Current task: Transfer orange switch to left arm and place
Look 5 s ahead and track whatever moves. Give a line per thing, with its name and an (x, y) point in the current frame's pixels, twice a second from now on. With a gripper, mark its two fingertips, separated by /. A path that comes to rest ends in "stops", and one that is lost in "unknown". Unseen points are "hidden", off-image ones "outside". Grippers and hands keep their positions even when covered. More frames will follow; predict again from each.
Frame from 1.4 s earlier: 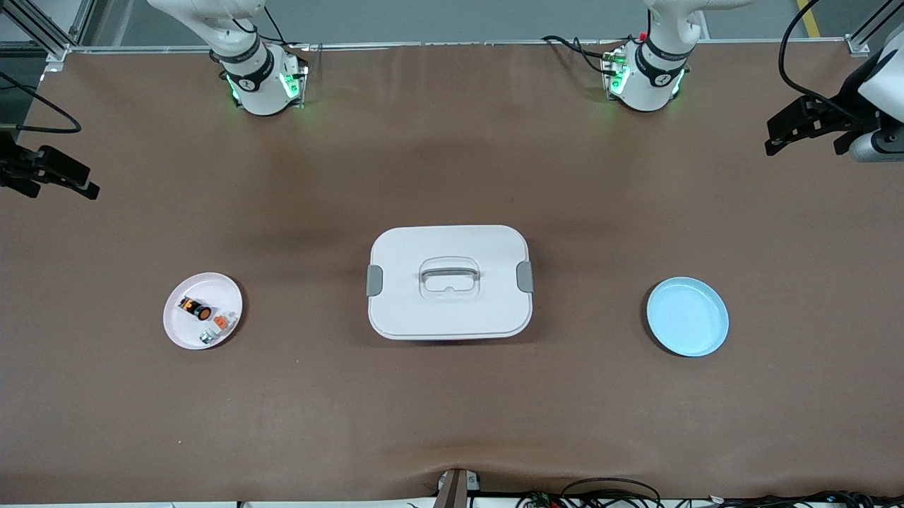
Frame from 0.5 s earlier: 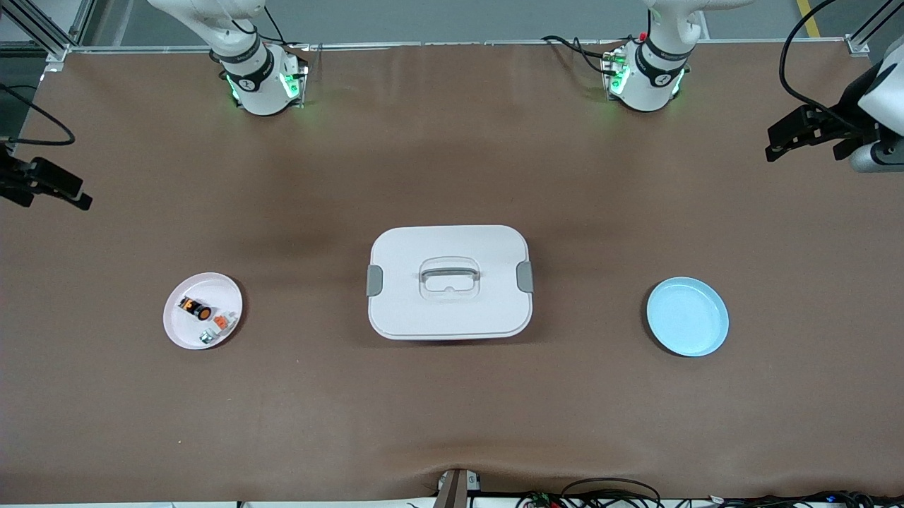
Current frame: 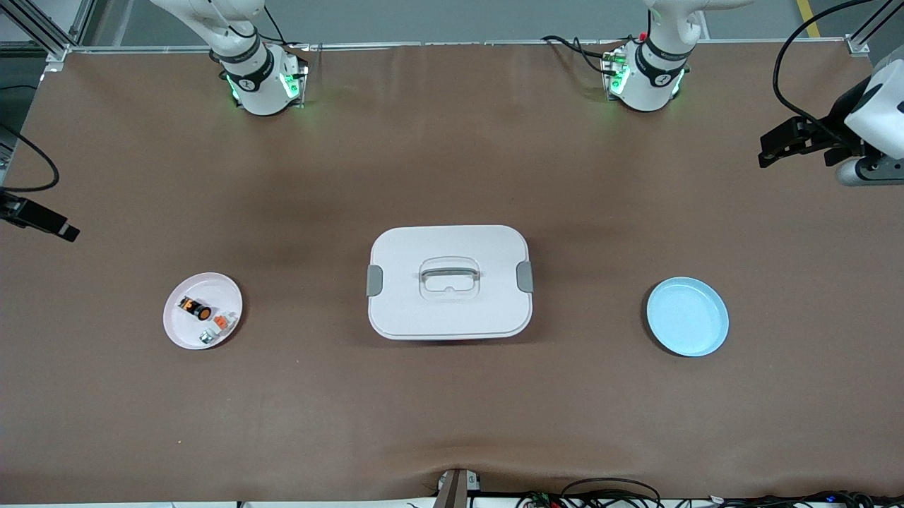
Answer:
robot's left gripper: (763, 162)/(823, 161) (758, 163)/(818, 162) (754, 169)/(814, 168) (750, 178)/(809, 177) (746, 181)/(804, 180) (747, 182)/(805, 181) (771, 191)/(827, 188) (760, 200)/(816, 198) (741, 210)/(795, 210) stops
robot's right gripper: (30, 223)/(75, 236) (67, 252)/(93, 272) (107, 270)/(129, 291) (133, 282)/(151, 303) (167, 288)/(188, 306) (177, 291)/(200, 306) (178, 293)/(202, 307) stops

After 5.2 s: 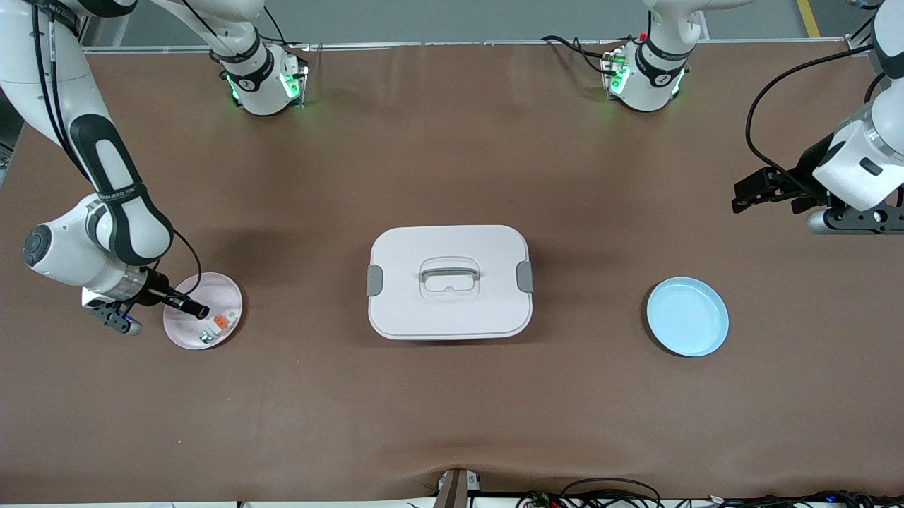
orange and black switch: (195, 308) (195, 305) (196, 302) (198, 299) (216, 293) (263, 282) (285, 269) (323, 263) (362, 257) (385, 253) (393, 250)
robot's left gripper: (736, 208)/(791, 209) (735, 213)/(789, 214) (733, 216)/(788, 217) (733, 216)/(787, 217) (734, 216)/(788, 217) (735, 216)/(789, 217) (718, 213)/(773, 216) (664, 201)/(717, 205) (608, 176)/(657, 189) (550, 170)/(594, 188) (471, 212)/(516, 227)
robot's right gripper: (186, 301)/(204, 311) (187, 300)/(206, 310) (191, 296)/(210, 303) (184, 293)/(204, 298) (209, 284)/(227, 296) (260, 269)/(275, 293) (287, 255)/(295, 288) (324, 242)/(326, 280) (370, 241)/(369, 280) (391, 239)/(388, 279) (401, 233)/(398, 274)

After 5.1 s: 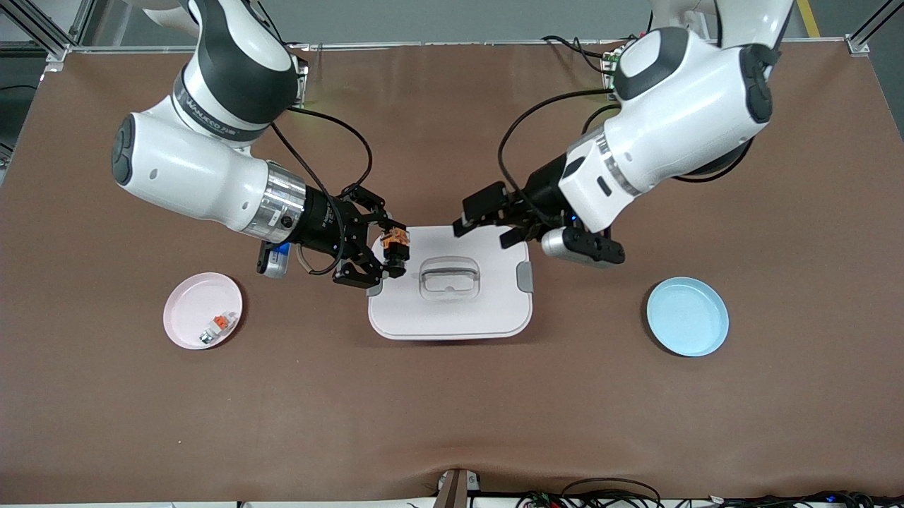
orange and black switch: (395, 248) (398, 249) (400, 250) (400, 250) (401, 251) (401, 251) (453, 256) (505, 260) (565, 270) (633, 283) (693, 298)
robot's left gripper: (455, 231)/(498, 242) (411, 254)/(453, 262) (393, 249)/(432, 257) (388, 247)/(425, 255) (390, 252)/(409, 256) (390, 251)/(409, 255) (402, 246)/(421, 250) (464, 255)/(484, 257) (589, 275)/(609, 272) (657, 279)/(677, 274) (694, 303)/(712, 299)
robot's right gripper: (403, 232)/(401, 272) (405, 232)/(403, 272) (407, 234)/(406, 274) (408, 235)/(406, 275) (410, 237)/(409, 277) (410, 237)/(409, 276) (409, 228)/(407, 280) (405, 231)/(407, 282) (378, 237)/(401, 273) (311, 244)/(347, 266) (233, 251)/(278, 259)

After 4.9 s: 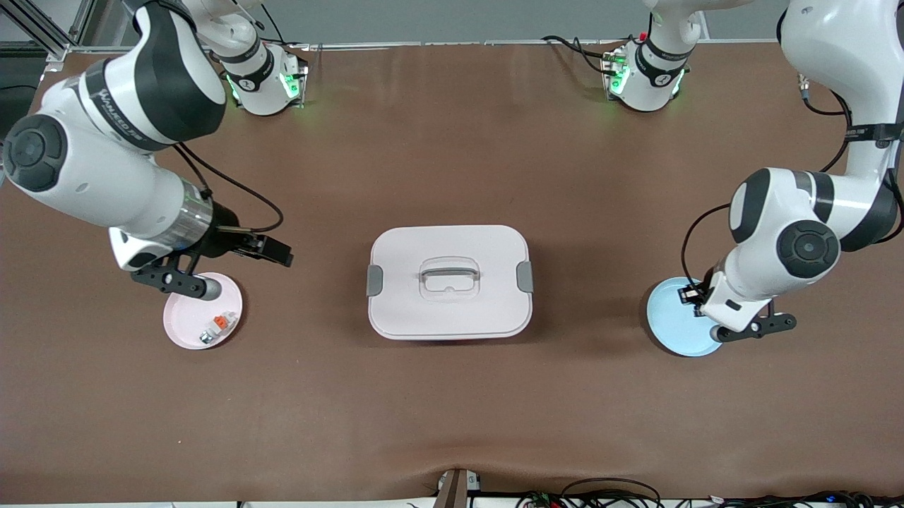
orange and black switch: (691, 295) (708, 315) (704, 316) (695, 314) stops
robot's left gripper: (689, 300)/(708, 296) (706, 318)/(724, 317) (693, 313)/(710, 312) (687, 313)/(703, 313) (679, 318)/(714, 318) (734, 308)/(784, 310) (784, 291)/(838, 298) (790, 250)/(850, 254) (802, 221)/(864, 222) (806, 214)/(868, 212) (797, 198)/(858, 191)
robot's right gripper: (244, 251)/(287, 260) (174, 249)/(225, 248) (108, 237)/(163, 233) (74, 225)/(131, 222) (52, 217)/(110, 216) (32, 210)/(89, 210) (34, 208)/(91, 208) (28, 200)/(86, 201) stops

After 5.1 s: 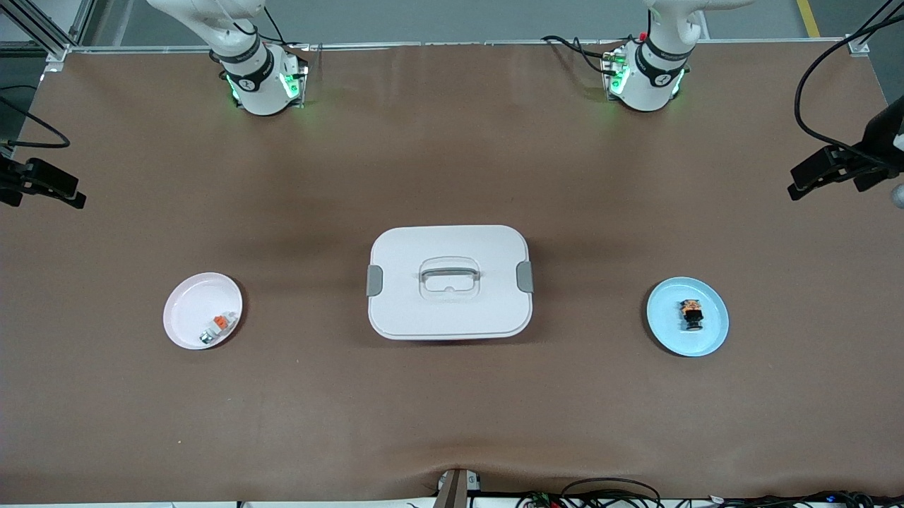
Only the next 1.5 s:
robot's left gripper: (794, 196)/(855, 188) (778, 187)/(838, 177) (779, 177)/(839, 168) (775, 177)/(835, 169)

